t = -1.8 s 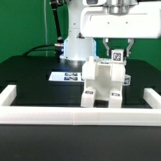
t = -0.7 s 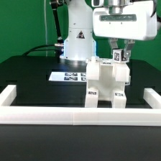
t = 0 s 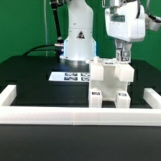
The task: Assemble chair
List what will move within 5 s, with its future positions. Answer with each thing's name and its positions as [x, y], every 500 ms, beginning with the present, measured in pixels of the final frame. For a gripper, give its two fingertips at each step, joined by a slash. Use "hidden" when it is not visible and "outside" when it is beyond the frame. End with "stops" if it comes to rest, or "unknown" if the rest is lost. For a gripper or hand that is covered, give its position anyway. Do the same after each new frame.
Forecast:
white chair assembly: [109, 81] [112, 81] [116, 82] [117, 82] [117, 82] [117, 82] [117, 82] [117, 82] [118, 82] [118, 82] [119, 81]
white cube nut: [123, 56] [126, 57] [129, 57] [130, 57] [130, 57] [130, 57] [130, 57] [130, 57] [130, 57] [131, 57] [133, 57]
gripper: [121, 55]/[125, 57] [125, 55]/[125, 57] [130, 55]/[128, 58] [129, 53]/[131, 58] [123, 54]/[139, 57] [120, 55]/[142, 56] [125, 56]/[135, 56] [126, 55]/[135, 56] [128, 55]/[134, 57] [129, 55]/[133, 57] [132, 55]/[132, 57]

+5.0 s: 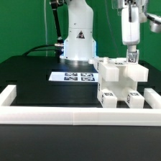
white cube nut: [133, 57] [134, 57] [135, 57] [136, 57] [136, 57] [136, 57] [136, 57] [136, 57] [138, 57] stops
gripper: [132, 55]/[132, 57] [136, 55]/[134, 57] [137, 53]/[135, 59] [133, 53]/[141, 58] [127, 53]/[147, 57] [125, 54]/[149, 56] [131, 54]/[142, 55] [132, 54]/[142, 56] [135, 54]/[142, 56] [134, 53]/[145, 57] [129, 52]/[151, 55]

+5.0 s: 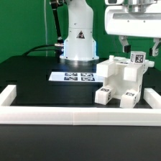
gripper: [129, 52]/[151, 55] [126, 55]/[152, 56] [127, 56]/[151, 56] [133, 56]/[144, 56] [134, 56]/[145, 56] [134, 55]/[145, 56] [136, 55]/[145, 57] [129, 55]/[152, 57] [129, 57]/[154, 57] [130, 57]/[154, 56] [133, 57]/[148, 56]

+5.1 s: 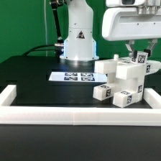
white chair assembly: [125, 79] [125, 79] [125, 79] [128, 79] [130, 78] [131, 78] [131, 78] [131, 78] [131, 77] stops
gripper: [136, 57]/[145, 56] [135, 57]/[145, 56] [135, 57]/[146, 57] [135, 56]/[146, 57] [137, 56]/[146, 57] [133, 56]/[151, 58] [131, 55]/[157, 56] [132, 57]/[156, 56] [132, 57]/[154, 56] [138, 57]/[148, 56] [138, 57]/[149, 56]

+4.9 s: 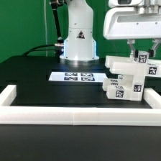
gripper: [138, 57]/[149, 56] [137, 56]/[149, 56] [137, 56]/[149, 56] [131, 55]/[156, 54] [126, 47]/[151, 46] [126, 48]/[150, 47] [121, 44]/[144, 43] [119, 44]/[141, 42] [116, 49]/[138, 48] [116, 58]/[137, 57] [115, 59]/[136, 58]

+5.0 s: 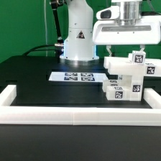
white cube nut: [124, 79] [124, 79] [124, 79] [124, 79] [124, 79] [124, 79] [124, 78] [123, 77] hidden [121, 52] [126, 48]
gripper: [115, 59]/[136, 58] [114, 65]/[135, 65] [113, 67]/[134, 67] [113, 73]/[133, 74] [113, 78]/[133, 79] [114, 80]/[131, 81] [117, 80]/[128, 81] [114, 71]/[126, 72] [112, 60]/[124, 60] [117, 51]/[130, 51] [120, 50]/[133, 49]

